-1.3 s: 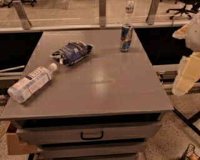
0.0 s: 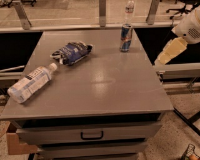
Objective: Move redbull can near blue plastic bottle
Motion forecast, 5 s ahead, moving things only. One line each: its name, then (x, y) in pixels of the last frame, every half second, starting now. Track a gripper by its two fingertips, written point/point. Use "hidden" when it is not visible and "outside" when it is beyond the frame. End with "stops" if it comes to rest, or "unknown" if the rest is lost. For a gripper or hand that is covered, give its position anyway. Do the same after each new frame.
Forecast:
Red Bull can: (126, 38) (126, 38) (126, 38) (126, 38) (126, 38) (126, 38) (125, 38) (124, 38) (123, 35) (121, 32) (115, 31)
robot gripper: (156, 64)/(172, 30) (153, 62)/(169, 30) (146, 58)/(160, 28) (133, 55)/(149, 27) (124, 52)/(141, 26) (119, 47)/(135, 25) (117, 43)/(128, 25) (117, 39)/(123, 27) (116, 35)/(120, 27) (114, 32)/(118, 24) (109, 33)/(113, 24)

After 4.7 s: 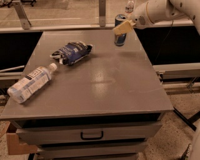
Red Bull can: (120, 30) (112, 32) (102, 32) (82, 33) (68, 37) (57, 43) (48, 52) (45, 62) (46, 70) (47, 72) (49, 73)
robot gripper: (114, 31)/(117, 23) (106, 33)/(110, 24) (96, 34)/(101, 25) (78, 36)/(81, 25) (64, 40)/(67, 29) (53, 46)/(56, 34) (43, 55)/(47, 42) (41, 66)/(44, 53) (42, 74)/(44, 61) (43, 76)/(46, 63) (45, 78)/(47, 65)

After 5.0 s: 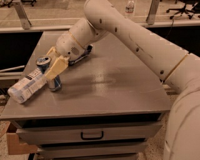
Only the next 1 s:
robot gripper: (45, 78)/(47, 65) (48, 80)/(48, 62) (55, 85)/(45, 50)

